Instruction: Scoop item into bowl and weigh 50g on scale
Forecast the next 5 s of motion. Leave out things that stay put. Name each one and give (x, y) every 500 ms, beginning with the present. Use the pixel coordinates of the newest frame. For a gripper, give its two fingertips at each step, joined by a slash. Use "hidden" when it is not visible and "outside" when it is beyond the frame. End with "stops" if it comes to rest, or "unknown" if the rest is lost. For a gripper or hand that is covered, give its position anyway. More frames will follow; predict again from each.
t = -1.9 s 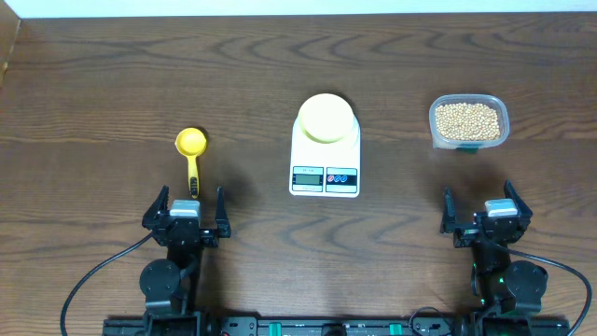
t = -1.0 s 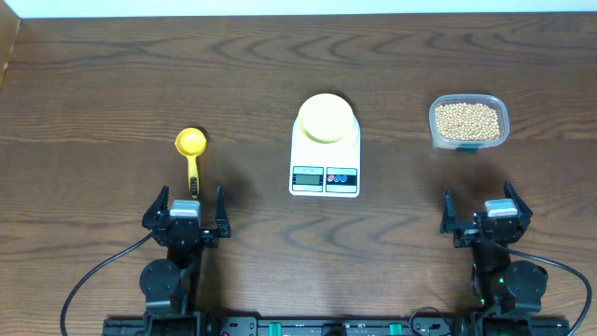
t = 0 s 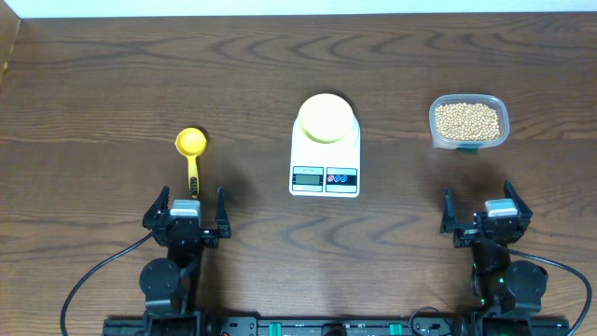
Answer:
yellow measuring scoop: (191, 159) (191, 159) (191, 159) (191, 159) (191, 159) (191, 159) (191, 159) (192, 159) (196, 148) (206, 110) (236, 90)
robot's left gripper: (170, 187)/(220, 190) (167, 173)/(217, 177) (173, 136)/(221, 138) (167, 115)/(211, 113) (154, 132)/(187, 130) (166, 137)/(190, 136) (171, 135)/(189, 134) (176, 140)/(191, 139) (182, 138)/(184, 138) (181, 88)/(182, 88) (215, 69)/(216, 69)

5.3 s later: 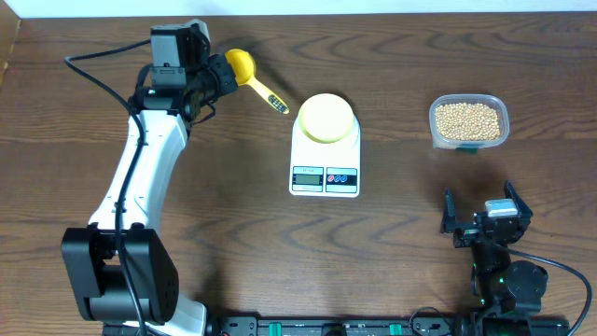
yellow measuring scoop: (254, 78) (257, 74) (266, 70) (286, 70) (320, 72) (358, 83) (372, 87) (378, 89) (379, 88) (398, 84) (439, 81)
robot's left gripper: (228, 69)/(229, 68) (230, 69)/(231, 68) (238, 72)/(239, 71) (261, 75)/(262, 74) (295, 74)/(297, 73) (334, 86)/(335, 85) (342, 89)/(343, 87) (355, 89)/(356, 88) (356, 90)/(357, 89) (333, 90)/(368, 77) (322, 139)/(363, 151)
robot's right gripper: (448, 189)/(503, 183) (448, 189)/(503, 183) (449, 186)/(504, 181) (426, 192)/(475, 176) (405, 134)/(437, 107) (378, 111)/(399, 86) (386, 100)/(400, 92) (377, 96)/(387, 93) (383, 94)/(383, 94) (398, 88)/(398, 88) (449, 82)/(449, 82)

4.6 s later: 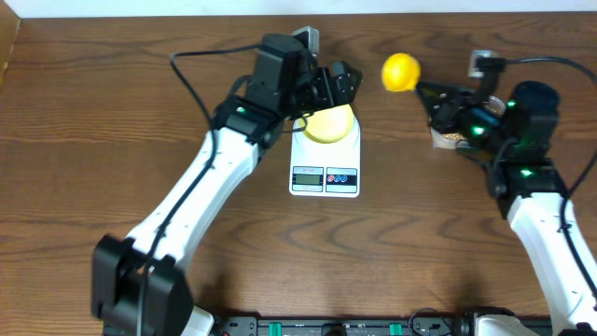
yellow measuring scoop: (415, 81) (445, 81) (440, 87) (439, 90) (442, 91) (443, 91) (444, 91) (445, 91) stops
robot's left gripper: (327, 85)/(362, 76) (328, 149)/(369, 167) (341, 165)/(377, 188) (341, 171)/(373, 190) (334, 173)/(367, 193) stops
robot's right gripper: (415, 85)/(415, 85) (448, 85)/(448, 85) (443, 90)/(443, 90) (441, 94)/(441, 94) (446, 93)/(446, 93) (446, 94)/(446, 94) (446, 94)/(446, 94) (449, 93)/(449, 93) stops

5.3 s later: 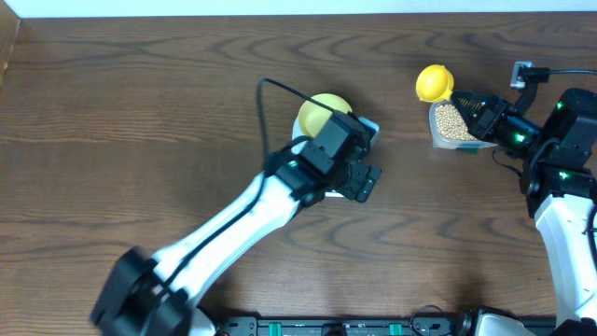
yellow measuring scoop: (449, 91) (451, 91) (456, 90) (460, 92) (462, 93) (463, 95) (463, 95) (463, 96) (462, 99) stops
robot's left gripper: (344, 159)/(376, 179) (290, 108)/(337, 121) (222, 102)/(270, 97) (220, 121)/(268, 116) (222, 121)/(270, 119) (278, 137)/(303, 178) (267, 159)/(292, 197) (250, 166)/(279, 199) (248, 144)/(280, 180) (250, 172)/(281, 206) (255, 171)/(286, 206)
robot's right gripper: (453, 95)/(453, 95) (452, 96)/(452, 96) (461, 92)/(461, 92) (464, 94)/(464, 94) (465, 95)/(465, 95) (465, 95)/(465, 95) (465, 96)/(465, 96) (465, 96)/(465, 96) (464, 100)/(464, 100) stops

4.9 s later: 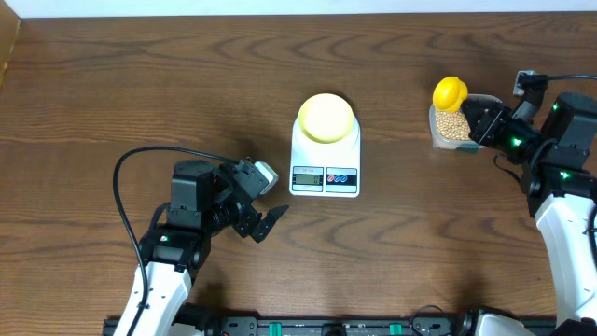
yellow measuring scoop: (463, 103) (463, 103) (463, 104) (463, 104) (462, 104) (465, 104) (463, 104) (478, 108) (491, 113) (501, 119) (502, 131)
robot's right gripper: (464, 103)/(464, 103) (464, 103)/(464, 103) (464, 104)/(464, 104) (464, 104)/(464, 104) (464, 104)/(464, 104) (466, 105)/(466, 105) (464, 106)/(464, 106) (468, 111)/(468, 111) (496, 110)/(496, 110) (498, 118)/(498, 118) (499, 132)/(499, 132)

